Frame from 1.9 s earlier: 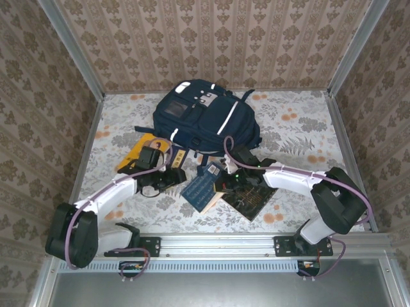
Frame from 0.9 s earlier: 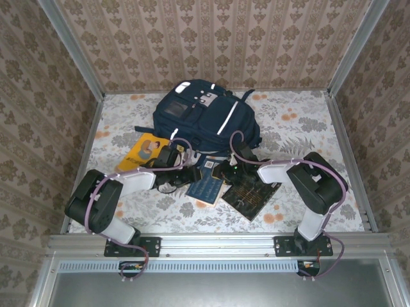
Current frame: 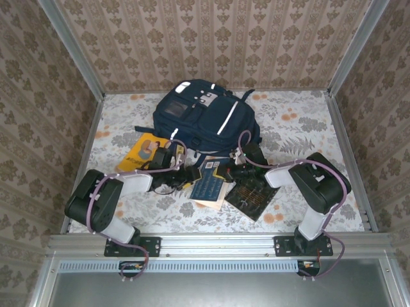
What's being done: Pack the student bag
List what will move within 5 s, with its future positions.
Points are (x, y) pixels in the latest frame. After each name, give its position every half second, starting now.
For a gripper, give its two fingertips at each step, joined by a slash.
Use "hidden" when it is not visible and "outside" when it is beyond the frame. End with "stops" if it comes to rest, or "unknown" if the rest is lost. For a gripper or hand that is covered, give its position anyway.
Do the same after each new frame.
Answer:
blue book with barcode: (211, 182) (213, 180) (214, 180) (208, 175) (202, 169) (200, 168) (216, 160) (242, 147) (267, 134) (279, 129) (280, 129)
robot's left gripper: (193, 183)/(201, 177) (202, 179)/(208, 172) (208, 176)/(208, 175) (193, 154)/(194, 154) (192, 158)/(193, 159) (196, 166)/(197, 168) (185, 143)/(194, 156) (198, 116)/(211, 119) (220, 111)/(229, 109) (229, 118)/(236, 116) (233, 121)/(237, 120)
robot's right gripper: (214, 174)/(214, 174) (215, 170)/(215, 170) (217, 172)/(219, 174) (224, 149)/(235, 153) (220, 148)/(230, 134) (216, 164)/(218, 149) (220, 149)/(220, 147) (270, 123)/(272, 123) (283, 133)/(284, 134) stops

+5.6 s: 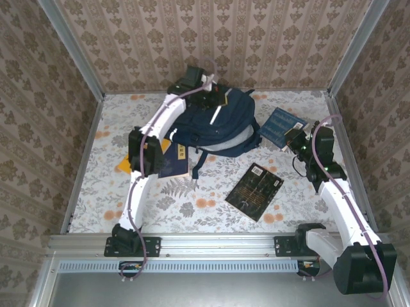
navy backpack: (207, 118) (205, 115) (203, 112) (202, 112) (203, 115) stops
blue book with barcode: (283, 129) hidden hidden (220, 117) hidden hidden hidden hidden hidden hidden hidden
robot's left gripper: (226, 103)/(226, 103) (213, 85)/(213, 85) (212, 84)/(212, 84) (209, 82)/(209, 82) (206, 97)/(215, 92) (213, 149)/(224, 149) (228, 178)/(238, 178) (236, 175)/(245, 174) (237, 176)/(246, 175) (238, 177)/(246, 176) (235, 178)/(243, 177)
robot's right gripper: (289, 133)/(290, 134) (252, 120)/(253, 122) (207, 114)/(210, 119) (217, 114)/(228, 123) (261, 140)/(276, 149) (275, 165)/(291, 177) (263, 182)/(275, 195) (256, 180)/(266, 193) (256, 173)/(262, 183) (253, 173)/(260, 183) (255, 175)/(258, 178)

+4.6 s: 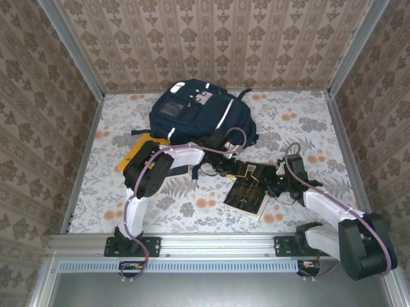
black book: (249, 189) (248, 187) (246, 184) (241, 175) (234, 164) (228, 154) (225, 151) (225, 149) (223, 147) (220, 146) (220, 149)
robot's left gripper: (238, 177)/(246, 176) (231, 177)/(239, 176) (217, 173)/(227, 172) (210, 151)/(219, 147) (219, 147)/(223, 143) (222, 142)/(222, 141) (221, 142)/(221, 141) (218, 139)/(219, 139) (218, 139)/(218, 138) (212, 135)/(213, 134) (211, 141)/(213, 139)
robot's right gripper: (251, 175)/(259, 185) (256, 176)/(257, 177) (255, 173)/(256, 175) (248, 148)/(249, 150) (241, 143)/(241, 143) (241, 142)/(241, 143) (239, 142)/(245, 147) (232, 145)/(241, 151) (226, 140)/(227, 148) (232, 144)/(232, 146) (231, 149)/(232, 149)

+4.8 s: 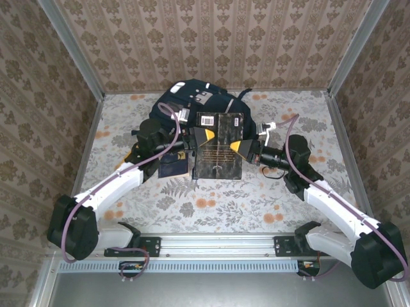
black book: (219, 146) (220, 154) (225, 145) (223, 127) (225, 125) (254, 132) (272, 138) (273, 141) (273, 142) (273, 141) (274, 138)
robot's left gripper: (212, 137)/(214, 135) (206, 140)/(207, 139) (208, 134)/(208, 133) (203, 122)/(203, 120) (205, 121)/(204, 120) (208, 123)/(211, 118) (220, 97)/(229, 97) (226, 116)/(232, 116) (230, 115)/(236, 115) (232, 112)/(232, 112) (210, 81)/(210, 81)
robot's right gripper: (231, 146)/(232, 147) (233, 152)/(234, 153) (235, 142)/(235, 147) (240, 138)/(238, 144) (237, 135)/(237, 140) (255, 134)/(256, 136) (276, 146)/(278, 148) (276, 147)/(278, 149) (275, 147)/(277, 149) (277, 148)/(279, 150) (277, 143)/(279, 145)

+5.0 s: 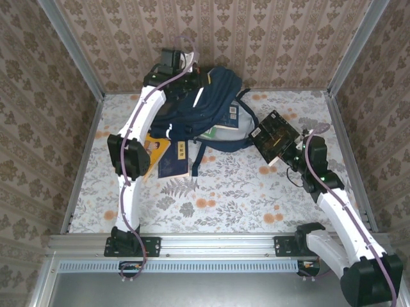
black book: (274, 138) (241, 118) hidden hidden hidden hidden hidden hidden hidden hidden hidden
yellow book: (143, 157) (143, 157) (143, 157) (143, 157) (143, 157) (143, 157) (143, 157) (143, 157) (143, 157) (148, 159) (158, 165)
robot's left gripper: (210, 81)/(210, 81) (212, 84)/(213, 84) (213, 82)/(213, 82) (211, 79)/(211, 79) (208, 76)/(208, 76) (214, 87)/(219, 84) (179, 96)/(188, 92) (129, 136)/(138, 129) (128, 148)/(136, 141) (133, 157)/(140, 149) (142, 174)/(148, 165)
robot's right gripper: (277, 143)/(279, 145) (246, 118)/(247, 120) (207, 108)/(208, 110) (194, 101)/(202, 113) (210, 100)/(218, 115) (255, 111)/(268, 128) (242, 125)/(259, 135) (200, 149)/(217, 148) (180, 172)/(196, 169) (167, 175)/(183, 171) (161, 163)/(176, 163)

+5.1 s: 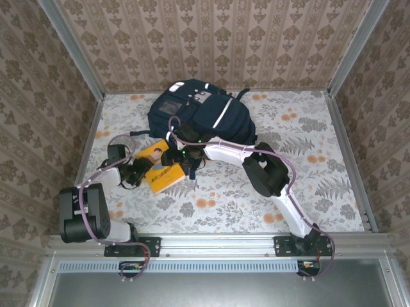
yellow book: (160, 166) (160, 167) (160, 168) (163, 170) (166, 172) (167, 172) (167, 171) (164, 161) (161, 130) (160, 115) (160, 111)
robot's left gripper: (145, 176)/(151, 166) (146, 178)/(152, 169) (146, 179)/(153, 171) (143, 181)/(150, 171) (148, 180)/(153, 169) (152, 182)/(156, 171) (152, 168)/(153, 166) (149, 160)/(149, 158) (141, 122)/(142, 120) (146, 115)/(146, 113) (148, 112)/(148, 110)
robot's right gripper: (164, 164)/(179, 164) (167, 164)/(177, 165) (166, 166)/(172, 168) (168, 170)/(170, 171) (176, 172)/(178, 173) (174, 170)/(176, 172) (177, 166)/(184, 173) (189, 148)/(202, 159) (187, 135)/(196, 153) (175, 123)/(181, 142) (171, 117)/(172, 128)

